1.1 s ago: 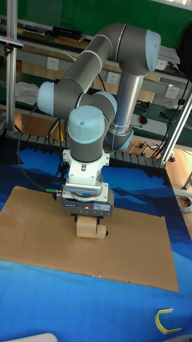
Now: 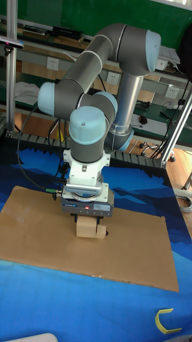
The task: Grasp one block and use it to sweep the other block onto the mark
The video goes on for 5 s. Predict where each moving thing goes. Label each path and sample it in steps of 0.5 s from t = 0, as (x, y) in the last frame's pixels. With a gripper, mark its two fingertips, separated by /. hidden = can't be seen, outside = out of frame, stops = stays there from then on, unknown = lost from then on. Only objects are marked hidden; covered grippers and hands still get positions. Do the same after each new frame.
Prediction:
large wooden block: (87, 226) (85, 225) (83, 224) (79, 224) (74, 226) (76, 227) (80, 228) (79, 229) (75, 231) (72, 232) (69, 233)
small wooden block: (101, 232) (103, 232) (105, 232) stops
robot gripper: (76, 222)/(98, 224) (74, 221)/(96, 223) (72, 220)/(94, 223) (69, 220)/(91, 223) (64, 222)/(86, 225) (66, 223)/(88, 226) (69, 224)/(92, 227) (68, 224)/(91, 228) (65, 226)/(87, 229) (61, 228)/(84, 231) (58, 230)/(81, 232)

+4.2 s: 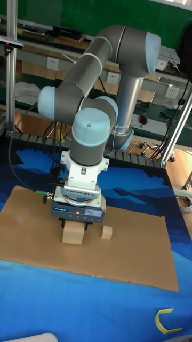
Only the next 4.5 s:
large wooden block: (73, 232) (71, 233) (68, 234) (65, 235) stops
robot gripper: (63, 227)/(85, 230) (60, 229)/(83, 231) (57, 231)/(80, 232) (54, 233)/(77, 233) (53, 232)/(77, 233) (51, 231)/(78, 232) (49, 229)/(80, 229) (51, 221)/(79, 223) (55, 212)/(78, 214) (58, 205)/(77, 208)

